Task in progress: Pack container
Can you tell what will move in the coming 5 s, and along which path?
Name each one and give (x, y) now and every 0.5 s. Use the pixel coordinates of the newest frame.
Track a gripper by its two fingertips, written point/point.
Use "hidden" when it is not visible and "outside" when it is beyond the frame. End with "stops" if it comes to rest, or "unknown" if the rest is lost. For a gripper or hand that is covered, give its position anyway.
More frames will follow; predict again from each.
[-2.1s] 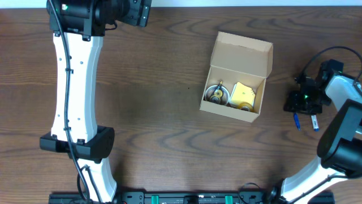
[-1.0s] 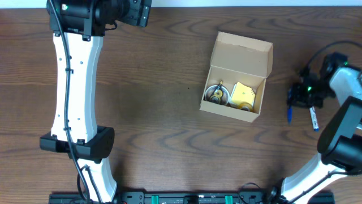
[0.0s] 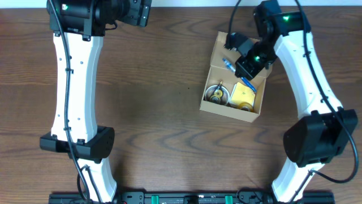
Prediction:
cardboard box with lid: (237, 76) (237, 76) (239, 75) (249, 69) (262, 69) (264, 69) (254, 73) (240, 78) stops
blue pen: (239, 75) (235, 99) (231, 105) hidden hidden hidden hidden hidden hidden hidden hidden
robot's left gripper: outside/(149, 6) outside/(148, 6) outside/(148, 6) outside/(148, 6) outside/(148, 5) outside/(148, 6) outside/(148, 6) outside/(150, 5) (178, 41)/(191, 49) (204, 68)/(211, 74) (214, 95)/(221, 101)
robot's right gripper: (238, 75)/(238, 75) (233, 101)/(233, 100) (229, 106)/(233, 93) (266, 78)/(283, 75) (254, 77)/(256, 76) (242, 81)/(242, 81) (227, 98)/(227, 98) (218, 90)/(218, 90) (286, 39)/(294, 37) (305, 74)/(320, 76) (301, 88)/(319, 92)

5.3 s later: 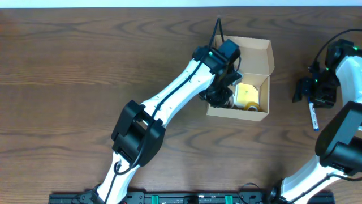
cardboard box with lid: (240, 78) (238, 79) (238, 79) (236, 79) (231, 79) (226, 77) (223, 76) stops
white marker with blue cap: (313, 112) (313, 112) (313, 112) (313, 112) (313, 112) (313, 112) (312, 112) (309, 112) (304, 110) (297, 97) (277, 68)
robot's left gripper: (216, 102)/(220, 105) (212, 102)/(215, 104) (215, 90)/(218, 93) (213, 80)/(217, 83) (211, 87)/(215, 91) (206, 83)/(210, 86) (203, 81)/(208, 84) (198, 77)/(205, 82) (192, 66)/(201, 73) (182, 61)/(192, 67) (181, 60)/(192, 67)
robot's right gripper: (294, 100)/(313, 106) (297, 101)/(318, 108) (304, 105)/(324, 111) (295, 110)/(314, 116) (294, 108)/(313, 107) (301, 109)/(322, 108) (299, 111)/(316, 112) (304, 109)/(310, 110) (301, 109)/(302, 109) (304, 94)/(305, 94) (283, 56)/(284, 56)

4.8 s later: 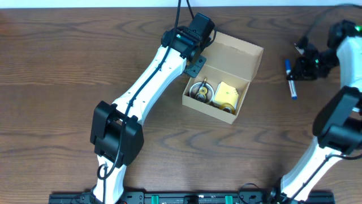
cardboard box with lid: (223, 76) (223, 76) (223, 76) (223, 76) (223, 76) (223, 76) (226, 76) (229, 71) (228, 67) (227, 65) (225, 64)
white marker with blue cap: (291, 79) (257, 53) (242, 55) hidden hidden hidden hidden hidden hidden hidden hidden
robot's left gripper: (182, 60)/(192, 67) (181, 60)/(192, 67) (151, 51)/(164, 56) (138, 47)/(154, 51) (138, 47)/(155, 51) (138, 46)/(155, 50) (138, 44)/(156, 49) (142, 45)/(160, 50) (150, 48)/(167, 53) (151, 40)/(171, 46) (152, 44)/(170, 49)
robot's right gripper: (289, 76)/(290, 76) (257, 44)/(258, 44) (241, 53)/(242, 53) (220, 92)/(220, 91) (211, 105)/(214, 99) (228, 101)/(228, 101) (244, 90)/(244, 90) (249, 76)/(249, 76) (248, 68)/(248, 68) (259, 31)/(275, 23) (246, 73)/(246, 73)

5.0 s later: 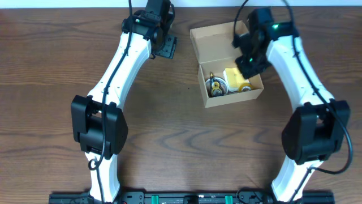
cardboard box with lid: (225, 64) (228, 69) (228, 69) (227, 70) (225, 71) stops
robot's left gripper: (152, 44)/(170, 49) (152, 44)/(170, 49) (152, 44)/(170, 49) (137, 40)/(155, 45) (127, 39)/(146, 43) (127, 39)/(146, 43) (141, 36)/(152, 38) (152, 38)/(158, 39) (177, 41)/(180, 40) (183, 46)/(186, 46) (194, 39)/(195, 39)
robot's right gripper: (246, 73)/(246, 73) (225, 98)/(225, 98) (220, 100)/(220, 100) (211, 101)/(211, 101) (203, 100)/(203, 100) (209, 92)/(209, 92) (291, 37)/(291, 37) (266, 60)/(266, 60) (269, 52)/(269, 52) (253, 59)/(253, 59) (233, 52)/(233, 52)

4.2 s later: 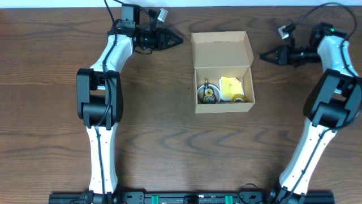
robot's left gripper: (179, 41)/(182, 41) (190, 50)/(192, 49) (195, 34)/(195, 34) (192, 28)/(192, 27) (201, 32)/(200, 30) (192, 27)/(192, 25) (198, 30)/(198, 26) (156, 16)/(156, 14) (143, 4)/(143, 1) (138, 28)/(138, 24) (132, 53)/(137, 51)
robot's right gripper: (262, 57)/(262, 57) (243, 57)/(243, 57) (233, 51)/(233, 51) (250, 34)/(250, 34) (258, 42)/(258, 42) (279, 29)/(279, 29) (278, 27)/(286, 24) (280, 25)/(295, 22) (271, 24)/(286, 22) (270, 24)/(286, 21) (280, 26)/(291, 24)

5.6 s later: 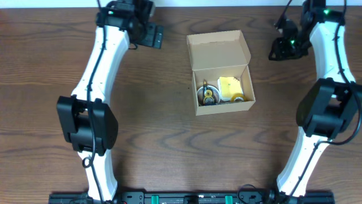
cardboard box with lid: (221, 73) (221, 73) (221, 73) (221, 70) (218, 68) (219, 79) (221, 88) (221, 89) stops
robot's left gripper: (135, 32)/(160, 39) (150, 43)/(160, 45) (168, 48)/(168, 48) (181, 52)/(181, 52) (196, 45)/(196, 45) (197, 40)/(197, 40) (203, 70)/(204, 70) (192, 84)/(192, 84) (194, 91)/(195, 91) (192, 89)/(192, 89) (191, 81)/(192, 81)
robot's right gripper: (271, 58)/(278, 57) (264, 56)/(268, 56) (261, 45)/(261, 45) (248, 52)/(248, 52) (233, 45)/(233, 45) (242, 43)/(242, 43) (240, 63)/(240, 63) (241, 71)/(241, 71) (244, 89)/(244, 89) (242, 90)/(242, 90) (237, 83)/(237, 83)

